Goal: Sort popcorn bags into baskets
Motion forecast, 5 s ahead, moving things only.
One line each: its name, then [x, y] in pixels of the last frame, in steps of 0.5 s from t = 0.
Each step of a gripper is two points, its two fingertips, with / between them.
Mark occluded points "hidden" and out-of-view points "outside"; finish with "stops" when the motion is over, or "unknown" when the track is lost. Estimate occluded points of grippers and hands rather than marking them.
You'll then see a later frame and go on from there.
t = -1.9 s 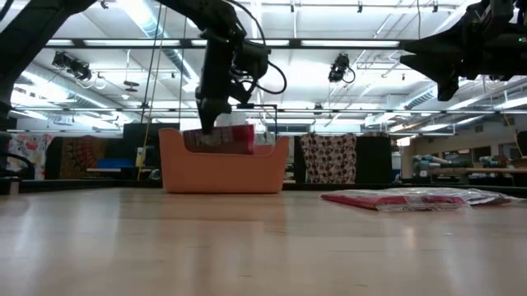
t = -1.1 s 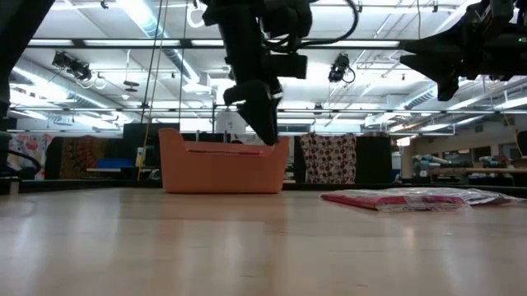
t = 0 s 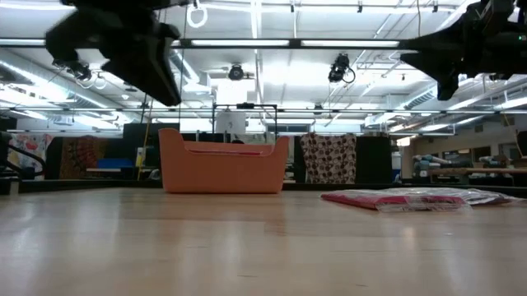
red popcorn bag: [394, 200] [394, 200] [394, 200] [394, 200] [394, 200] [393, 200] [390, 199] [388, 199] [359, 193] [331, 193] [317, 195]
robot's left gripper: [180, 104]/[176, 106] [164, 76]/[162, 76] [144, 65]/[142, 63] [132, 32]/[130, 30] [134, 48]/[132, 46] [125, 30]/[123, 28] [126, 39]/[124, 37] [126, 41]/[125, 40] stops
robot's right gripper: [403, 45]/[399, 57] [409, 19]/[404, 33] [401, 12]/[396, 27] [365, 53]/[368, 60] [356, 129]/[360, 134] [372, 166]/[380, 168] [399, 186]/[410, 189] [389, 199]/[402, 204] [381, 195]/[381, 196] [319, 132]/[319, 132] [306, 123]/[308, 124]

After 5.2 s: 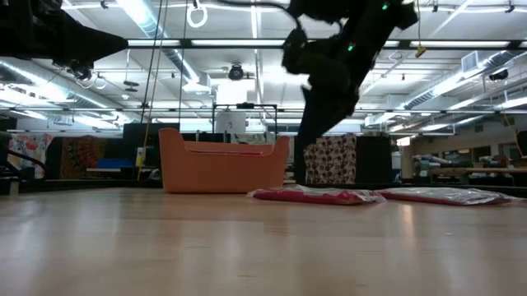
red popcorn bag: [317, 195] [317, 196] [317, 196] [312, 193] [285, 145] [241, 112] [230, 134] [230, 145] [231, 149] [231, 154] [231, 154]
robot's right gripper: [297, 147]/[300, 148] [290, 193]/[296, 182] [304, 202]/[307, 191] [315, 200]/[315, 200] [289, 135]/[289, 135] [241, 83]/[241, 83] [226, 123]/[227, 122] [248, 110]/[251, 105] [317, 140]/[323, 136] [402, 189]/[409, 181] [404, 192]/[412, 184]

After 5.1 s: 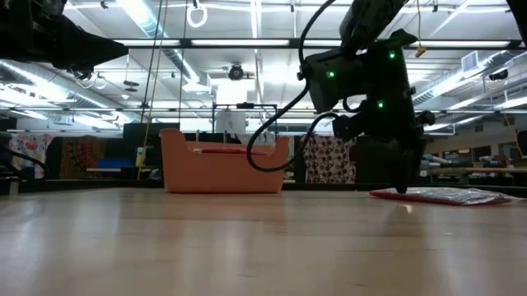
red popcorn bag: [443, 196] [443, 196] [453, 196] [449, 195] [408, 182] [352, 161] [339, 180] [327, 193] [324, 195] [323, 195] [317, 188]
robot's right gripper: [402, 192]/[410, 184] [406, 198]/[415, 189] [431, 200]/[437, 189] [436, 202]/[436, 201] [393, 168]/[393, 168] [348, 132]/[348, 132] [322, 104]/[322, 104] [293, 125]/[296, 124] [314, 177]/[324, 175] [311, 195]/[319, 193] [317, 192]/[317, 192]

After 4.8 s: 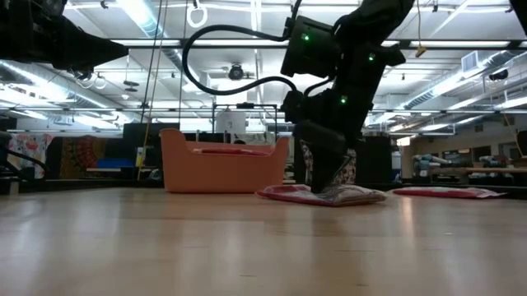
red popcorn bag: [322, 195] [303, 169] [280, 136] [240, 113] [229, 139] [234, 149] stops
robot's left gripper: [127, 51]/[125, 50] [127, 53]/[125, 51] [127, 53]/[125, 52] [127, 53]/[125, 52] [128, 55]/[126, 54] [128, 55]/[126, 54] [128, 60]/[126, 59] [127, 62]/[126, 61] stops
robot's right gripper: [317, 195]/[317, 195] [305, 164]/[305, 164] [280, 124]/[280, 123] [242, 100]/[242, 100] [226, 128]/[225, 128] [232, 141]/[232, 136] [272, 111]/[275, 106] [359, 159]/[361, 153] [406, 175]/[412, 171] [434, 187]/[441, 183] [430, 197]/[436, 195]

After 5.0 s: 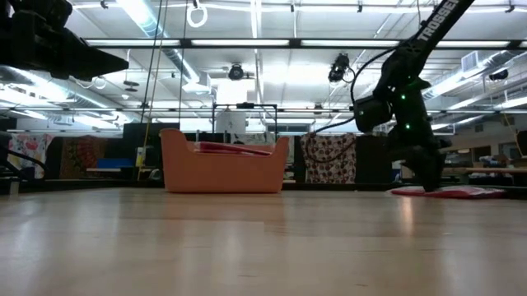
red popcorn bag: [446, 192] [440, 192] [434, 192] [428, 192] [418, 188] [403, 181] [387, 173] [356, 185] [348, 190] stops
robot's right gripper: [430, 197]/[436, 195] [428, 197]/[428, 197] [393, 166]/[393, 166] [410, 183]/[414, 180] [414, 198]/[417, 195] [418, 187]/[418, 187] [380, 162]/[380, 162] [346, 127]/[346, 127] [321, 111]/[322, 111] [368, 164]/[365, 159] [390, 185]/[380, 169]

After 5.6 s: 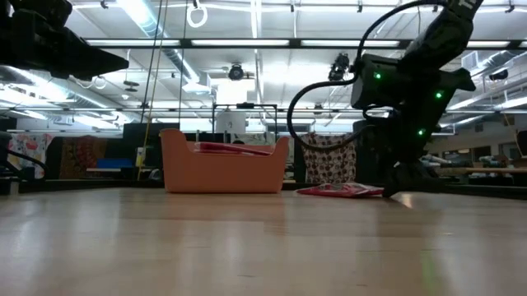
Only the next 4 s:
red popcorn bag: [344, 190] [340, 186] [315, 160] [284, 113] [236, 59] [224, 68] [211, 86] [196, 118] [218, 132]
robot's right gripper: [384, 196]/[377, 180] [375, 194]/[375, 193] [335, 136]/[335, 136] [279, 71]/[279, 71] [238, 24]/[238, 24] [241, 28]/[242, 28] [203, 53]/[203, 53] [203, 88]/[203, 88] [241, 119]/[241, 119]

